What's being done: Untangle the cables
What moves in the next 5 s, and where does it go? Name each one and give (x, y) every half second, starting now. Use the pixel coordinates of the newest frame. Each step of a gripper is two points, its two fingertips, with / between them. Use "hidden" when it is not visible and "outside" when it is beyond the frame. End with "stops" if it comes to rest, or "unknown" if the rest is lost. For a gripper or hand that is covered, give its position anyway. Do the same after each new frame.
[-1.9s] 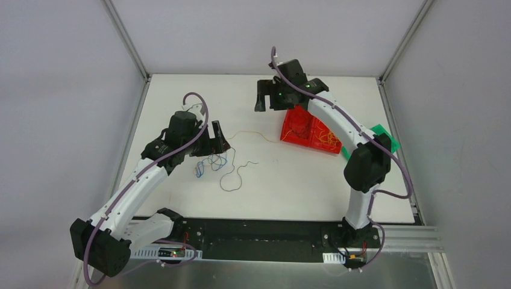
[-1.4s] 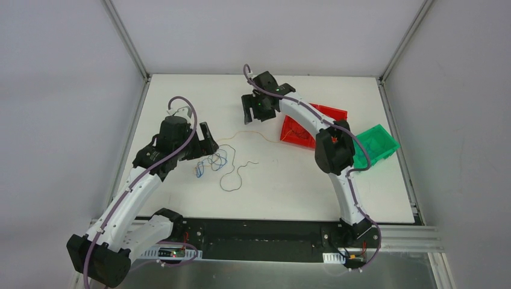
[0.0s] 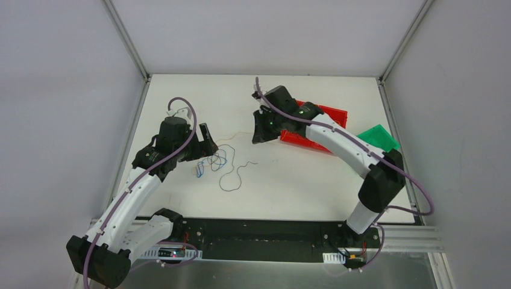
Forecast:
orange cable: (244, 139) (244, 139) (244, 139) (244, 139) (244, 139) (245, 141) (256, 142) (268, 133) (272, 120) stops
blue cable: (212, 163) (212, 163) (212, 163) (212, 163) (212, 163) (212, 163) (219, 165) (238, 168) (259, 169) (267, 171) (267, 173)
black cable: (231, 168) (231, 168) (231, 168) (231, 168) (231, 168) (231, 168) (234, 175) (242, 183) (252, 181) (257, 180) (260, 179)
robot's left gripper: (197, 151)/(217, 147) (199, 152)/(219, 148) (203, 154)/(223, 149) (203, 154)/(223, 150) (203, 154)/(223, 149) (203, 154)/(223, 149) (207, 156)/(226, 152) (213, 146)/(231, 144) (234, 130)/(251, 135) (256, 128)/(269, 139) (251, 133)/(264, 147)
robot's right gripper: (254, 141)/(254, 141) (268, 139)/(287, 142) (280, 134)/(296, 144) (275, 137)/(287, 146) (277, 142)/(278, 142) (265, 145)/(265, 145) (284, 148)/(284, 148) (297, 104)/(297, 104) (289, 89)/(289, 89) stops

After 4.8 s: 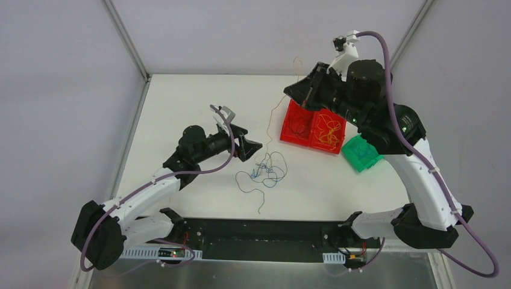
orange cable: (273, 116) (272, 116) (273, 128) (269, 138) (263, 144) (257, 151) (255, 155) (253, 158) (252, 162) (253, 162) (252, 153)
blue cable: (267, 173) (267, 173) (258, 165) (253, 162) stops
black cable: (260, 179) (260, 179) (258, 171) (257, 166) stops
robot's left gripper: (248, 130)/(262, 143) (260, 135)/(270, 147) (258, 134)/(258, 134) (253, 127)/(253, 127) (254, 125)/(254, 125) (253, 126)/(253, 126) (252, 128)/(252, 128) (250, 128)/(250, 128) (249, 128)/(249, 128) (249, 128)/(249, 128) (243, 123)/(243, 123)
robot's right gripper: (287, 89)/(287, 89) (285, 90)/(285, 90) (299, 122)/(299, 122) (278, 161)/(293, 162) (282, 167)/(294, 166) (285, 157)/(297, 157) (269, 160)/(280, 155) (271, 161)/(281, 156) (270, 173)/(279, 166) (259, 159)/(264, 155) (261, 159)/(261, 159)

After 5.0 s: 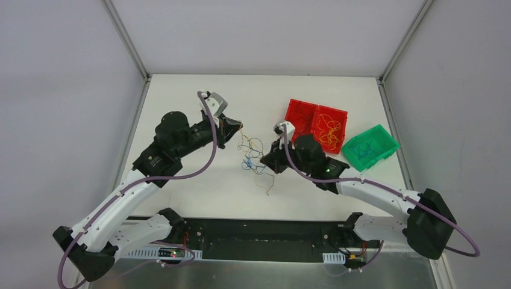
orange cable: (252, 153) (226, 149) (214, 147) (222, 150) (225, 154) (227, 155) (232, 160) (244, 169) (256, 175) (262, 175) (256, 170)
blue cable: (252, 164) (305, 164) (341, 157) (359, 136) (365, 147) (366, 148) (366, 148) (366, 148) hidden hidden (366, 148)
black cable: (257, 162) (236, 156) (208, 155) (208, 157) (212, 167) (215, 168) (222, 170) (237, 176) (250, 183) (257, 181) (253, 178)
robot's left gripper: (242, 123)/(242, 123) (197, 124)/(197, 124) (184, 126)/(184, 126) (192, 131)/(192, 131) (199, 133)/(199, 133) (201, 134)/(201, 134) (212, 137)/(212, 137) (236, 144)/(236, 144) (250, 145)/(250, 145) (254, 142)/(254, 142) (253, 139)/(253, 139)
robot's right gripper: (261, 159)/(261, 159) (324, 151)/(324, 151) (358, 155)/(358, 155) (377, 126)/(377, 126) (382, 135)/(382, 135) (370, 149)/(370, 150) (372, 125)/(381, 143) (309, 126)/(325, 134) (293, 144)/(303, 142) (282, 152)/(291, 147) (272, 174)/(281, 167)

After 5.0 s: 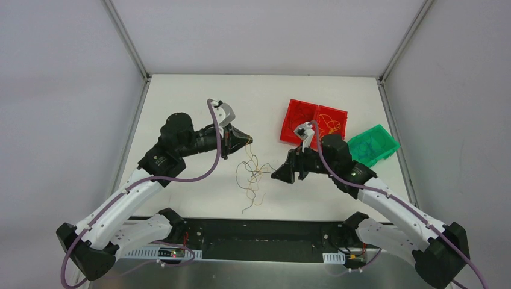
orange cable: (255, 169) (238, 153) (221, 138) (204, 142) (209, 143) (213, 145) (214, 147) (212, 149) (213, 147) (214, 144) (218, 133)
black cable: (252, 178) (260, 165) (267, 152) (282, 157) (273, 162) (264, 167) (255, 176) (245, 183) (236, 183) (236, 183) (240, 181)
robot's left gripper: (253, 138)/(253, 138) (251, 137)/(251, 137) (186, 115)/(186, 115) (159, 117)/(159, 117) (170, 118)/(170, 118) (182, 119)/(182, 119) (186, 121)/(186, 121) (186, 122)/(186, 122) (186, 122)/(186, 122) (188, 116)/(188, 116) (196, 109)/(197, 109)
robot's right gripper: (271, 175)/(280, 168) (271, 172)/(271, 172) (317, 160)/(317, 160) (335, 166)/(335, 166) (311, 168)/(311, 168) (279, 172)/(298, 172) (248, 156)/(263, 150) (235, 162)/(247, 156) (235, 175)/(248, 169) stops

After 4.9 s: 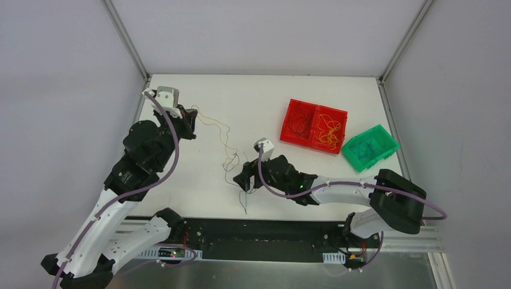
orange cable: (219, 134) (214, 128) (210, 122) (205, 122) (200, 126) (196, 130) (196, 130) (198, 131) (204, 133) stops
black cable: (240, 181) (240, 182) (240, 182) (241, 177) (273, 173) (295, 172) (299, 179) (304, 184) (308, 185) (310, 186) (302, 177)
robot's left gripper: (196, 109)/(196, 109) (191, 113)/(191, 113) (189, 114)/(189, 114) (178, 111)/(178, 110) (156, 109)/(156, 109) (142, 109)/(142, 109) (157, 112)/(157, 112) (172, 113)/(173, 113) stops
robot's right gripper: (233, 178)/(247, 170) (229, 179)/(243, 171) (218, 172)/(232, 165) (231, 170)/(232, 170) (261, 169)/(261, 169) (295, 167)/(295, 167) (279, 164)/(302, 169) (290, 175)/(312, 186) (291, 172)/(313, 182) (294, 178)/(313, 187) (300, 179)/(300, 179)

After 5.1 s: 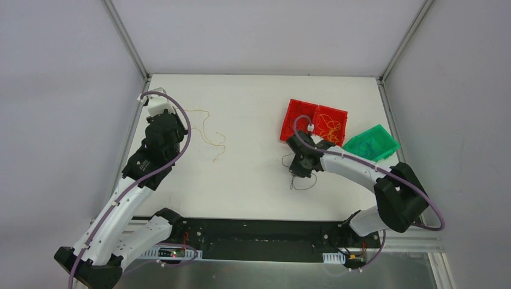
orange cable: (207, 134) (208, 137) (208, 137) (208, 137) (208, 137) (208, 137) (220, 140) (255, 137) (303, 108) (316, 116) (329, 124)
black cable: (299, 173) (291, 119) (303, 128) (302, 128) (298, 129) stops
robot's left gripper: (175, 115)/(175, 115) (175, 118)/(175, 118) (175, 118)/(175, 118) (176, 118)/(176, 118) (176, 118)/(176, 118) (176, 118)/(176, 118) (190, 119)/(190, 119) (238, 116)/(238, 116) (288, 75)/(288, 75) (315, 96)/(315, 96) (318, 112)/(318, 112)
robot's right gripper: (294, 173)/(294, 173) (289, 118)/(289, 118) (302, 127)/(302, 127) (299, 127)/(299, 127) (291, 127)/(296, 129) (292, 111)/(304, 116) (291, 97)/(313, 106) (314, 121)/(336, 132) (350, 120)/(371, 137) (360, 120)/(381, 138) (361, 125)/(380, 144)

